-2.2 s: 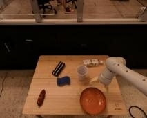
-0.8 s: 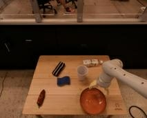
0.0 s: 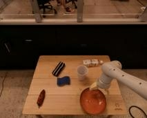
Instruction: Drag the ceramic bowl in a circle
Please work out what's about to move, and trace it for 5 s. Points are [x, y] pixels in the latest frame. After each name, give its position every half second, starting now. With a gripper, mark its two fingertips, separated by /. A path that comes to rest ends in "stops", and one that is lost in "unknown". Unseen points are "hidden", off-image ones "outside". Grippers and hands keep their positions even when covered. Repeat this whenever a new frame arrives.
orange ceramic bowl: [93, 101] [93, 101] [93, 101] [93, 101] [92, 101] [89, 97] [88, 93] [86, 91] [87, 87] [88, 83] [91, 80]
translucent plastic cup: [82, 73] [82, 73] [82, 73] [82, 73] [82, 73] [82, 73] [82, 73] [82, 72] [82, 69] [82, 67] [82, 66]
robot's right gripper: [106, 95]/[90, 91] [107, 97]/[90, 94] [107, 97]/[91, 94] [108, 97]/[93, 94] [103, 97]/[97, 96] [100, 96]/[99, 96] [100, 96]/[99, 95] [98, 94]/[97, 94] [97, 89]/[96, 88] [98, 85]/[97, 84] [102, 81]/[101, 81]

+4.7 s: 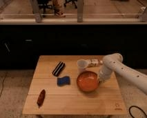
orange ceramic bowl: [88, 82] [93, 79] [96, 80] [98, 83] [99, 87] [99, 91] [97, 94] [93, 98] [90, 98] [88, 94] [86, 90]
robot's right gripper: [99, 83]/[99, 83] [104, 81]/[103, 81] [108, 83]/[107, 82] [110, 86]/[109, 86] [112, 89]/[111, 88] [113, 92]/[112, 92] [112, 95]/[110, 95] [107, 97]/[106, 97] [103, 98]/[102, 97] [100, 96]/[99, 96] [98, 90]/[97, 90]

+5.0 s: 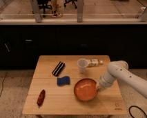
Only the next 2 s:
orange ceramic bowl: [86, 90] [88, 86] [94, 83] [97, 84] [99, 87]
robot's right gripper: [98, 90]/[97, 90] [100, 87]/[99, 87] [106, 86]/[105, 86] [110, 87]/[109, 87] [113, 91]/[112, 91]

